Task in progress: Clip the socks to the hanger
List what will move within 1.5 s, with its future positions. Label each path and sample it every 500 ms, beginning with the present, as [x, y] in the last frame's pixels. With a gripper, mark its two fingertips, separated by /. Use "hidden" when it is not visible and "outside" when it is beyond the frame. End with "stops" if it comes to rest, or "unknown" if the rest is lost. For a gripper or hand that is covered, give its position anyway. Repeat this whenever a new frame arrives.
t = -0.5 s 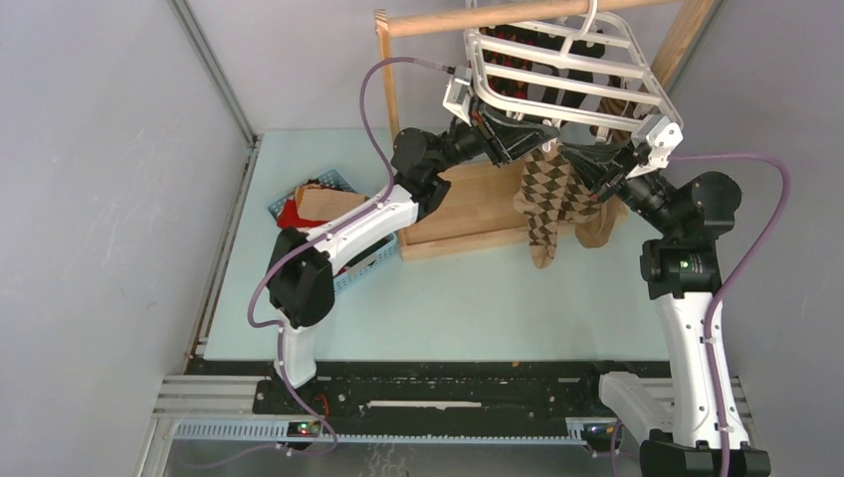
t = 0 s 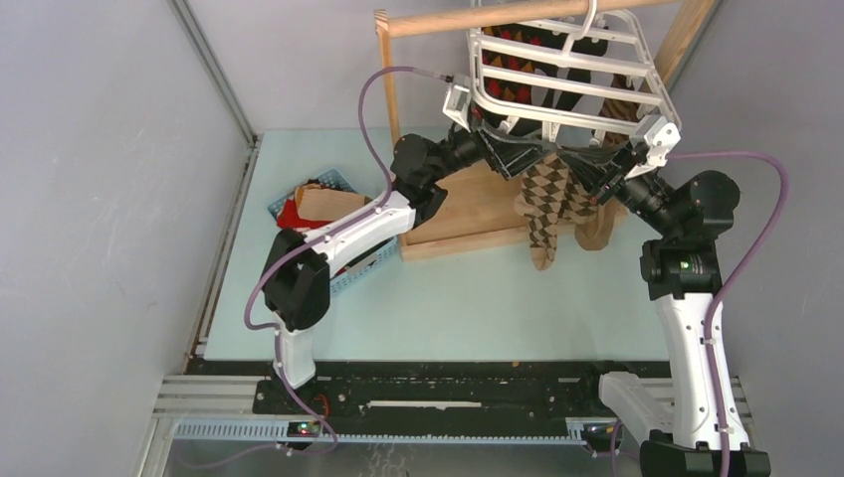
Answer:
brown argyle sock: [541, 206] [528, 198] [516, 185] [513, 190]
brown argyle sock: [575, 194] [563, 194] [558, 194] [553, 198]
red and black argyle socks: [508, 66] [514, 68] [524, 66] [525, 67]
black socks: [570, 70] [585, 71] stops
robot's left gripper: [549, 117]/[554, 142] [507, 172]/[519, 194] [432, 225]/[453, 249] [314, 223]/[347, 217]
robot's right gripper: [561, 149]/[561, 149] [557, 198]/[580, 171] [578, 240]/[619, 225] [633, 235]/[670, 257]

